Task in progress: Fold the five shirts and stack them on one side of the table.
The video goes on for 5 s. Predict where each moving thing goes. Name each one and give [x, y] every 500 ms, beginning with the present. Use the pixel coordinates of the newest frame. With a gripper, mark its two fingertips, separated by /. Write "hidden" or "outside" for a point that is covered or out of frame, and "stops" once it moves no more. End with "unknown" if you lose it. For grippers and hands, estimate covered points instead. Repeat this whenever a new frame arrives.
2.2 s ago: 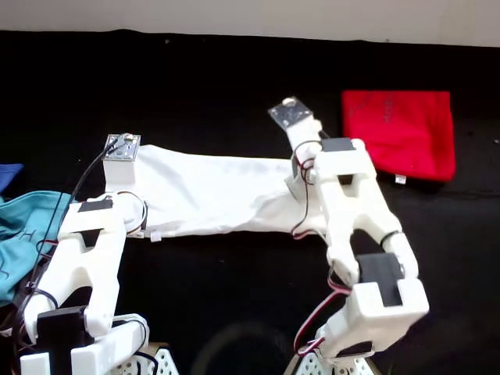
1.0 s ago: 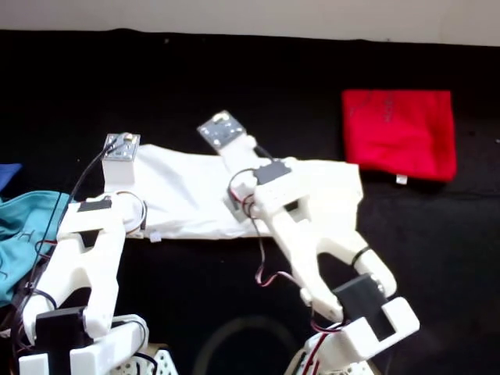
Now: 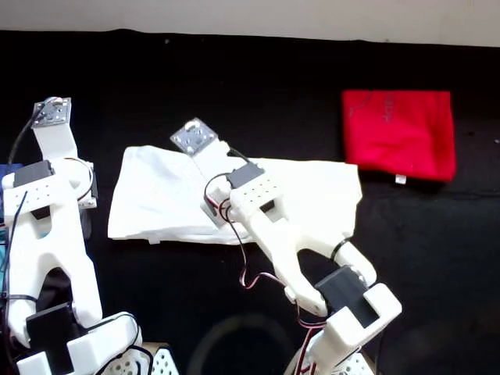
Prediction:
white shirt: [236, 198] [237, 198] [236, 198] [236, 198] [236, 198] [236, 198] [224, 196] [208, 192] [236, 190] [264, 190] [271, 192]
left gripper: [89, 234]/[77, 235] [89, 234]/[77, 235] [124, 206]/[98, 209] [133, 202]/[102, 197] [127, 187]/[98, 185] [144, 193]/[112, 191] [133, 184]/[114, 182] [120, 172]/[115, 170] [206, 165]/[201, 163] [285, 178]/[280, 175] [313, 185]/[306, 180]
right gripper: [221, 227]/[227, 223] [228, 240]/[234, 236] [238, 185]/[246, 181] [333, 162]/[342, 160] [370, 216]/[380, 217] [387, 249]/[397, 251] [383, 277]/[393, 279] [381, 302]/[390, 304] [384, 299]/[393, 301] stops

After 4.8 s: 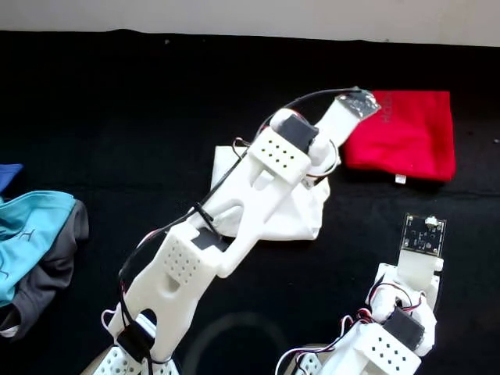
white shirt: [270, 192] [272, 192] [273, 192] [273, 193] [275, 197] [277, 198] [277, 198] [277, 198] [280, 199] stops
left gripper: [309, 187]/[304, 184] [320, 182]/[309, 174] [308, 170]/[294, 160] [275, 178]/[268, 173] [294, 195]/[288, 191] [295, 203]/[289, 199] [324, 224]/[319, 220] [293, 207]/[287, 203] [314, 223]/[309, 218] [334, 221]/[330, 216] [334, 257]/[328, 252]

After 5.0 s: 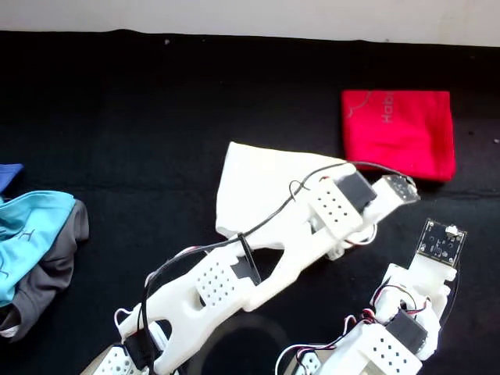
white shirt: [282, 199] [282, 199] [282, 199] [281, 201] [279, 202] [279, 202] [278, 201] [275, 199] [271, 197] stops
left gripper: [334, 257]/[328, 252] [276, 201]/[268, 197] [237, 202]/[230, 197] [233, 230]/[226, 226] [236, 222]/[228, 218] [238, 193]/[230, 189] [242, 175]/[234, 172] [235, 175]/[226, 171] [227, 174]/[218, 171] [222, 185]/[213, 182] [221, 213]/[213, 210]
right gripper: [389, 298]/[398, 302] [389, 298]/[398, 302] [389, 298]/[398, 302] [389, 298]/[398, 302] [389, 298]/[398, 302] [389, 298]/[398, 302] [387, 291]/[396, 294] [382, 273]/[391, 275] [377, 255]/[387, 257] [358, 225]/[368, 226] [319, 180]/[328, 178]

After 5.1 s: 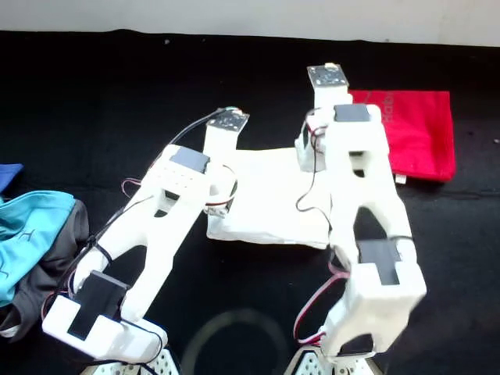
white shirt: [270, 196] [270, 197] [270, 197] [270, 197] [270, 197] [270, 197] [270, 197] [279, 191] [354, 120] [390, 115] [406, 120]
left gripper: [220, 219]/[212, 216] [222, 236]/[215, 233] [221, 244]/[213, 240] [201, 237]/[191, 233] [157, 225]/[148, 224] [129, 222]/[120, 222] [126, 228]/[117, 229] stops
right gripper: [312, 170]/[320, 169] [312, 171]/[320, 170] [318, 163]/[326, 163] [329, 155]/[337, 154] [317, 185]/[335, 183] [303, 206]/[330, 202] [295, 210]/[324, 204] [315, 203]/[327, 201] [373, 135]/[381, 136] [415, 129]/[423, 132] [431, 138]/[440, 141]

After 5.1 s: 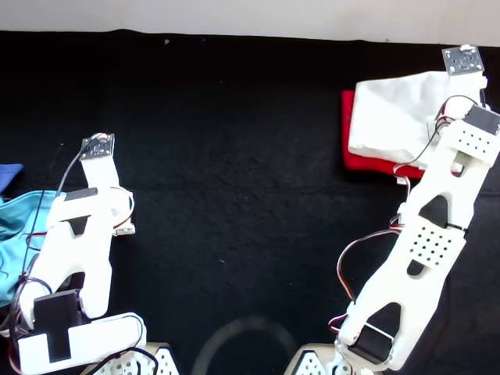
royal blue shirt: [6, 177] hidden hidden [6, 177] [6, 177] [6, 177] [6, 177] [6, 177] [82, 168] [129, 183] [175, 198]
left gripper: [127, 229]/[118, 230] [101, 225]/[93, 227] [76, 222]/[68, 225] [40, 224]/[31, 228] outside outside outside outside [150, 132]/[142, 134] [180, 149]/[159, 147] [209, 166]/[176, 159]
right gripper: [433, 140]/[442, 143] [437, 134]/[449, 139] [441, 129]/[457, 135] [436, 135]/[455, 142] [370, 237]/[391, 239] [358, 274]/[380, 274] stops

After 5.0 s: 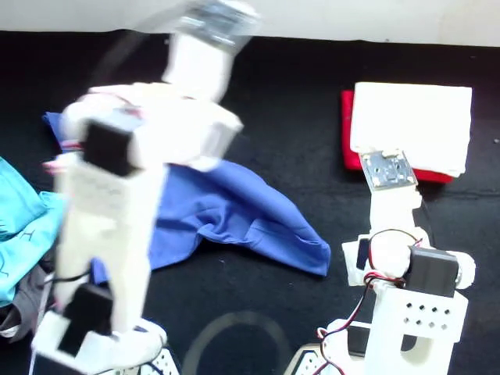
left gripper: [209, 166]/[176, 159] [127, 209]/[99, 210] [111, 245]/[83, 245] [140, 265]/[110, 264] [135, 268]/[106, 267] [126, 275]/[98, 274] [123, 281]/[96, 280] [122, 282]/[94, 281] [123, 283]/[94, 280] [126, 282]/[97, 280] [129, 282]/[100, 280]
right gripper: [358, 275]/[379, 276] [335, 267]/[358, 264] [309, 257]/[334, 251] [298, 271]/[324, 262] [304, 275]/[326, 266] [311, 275]/[321, 270] stops

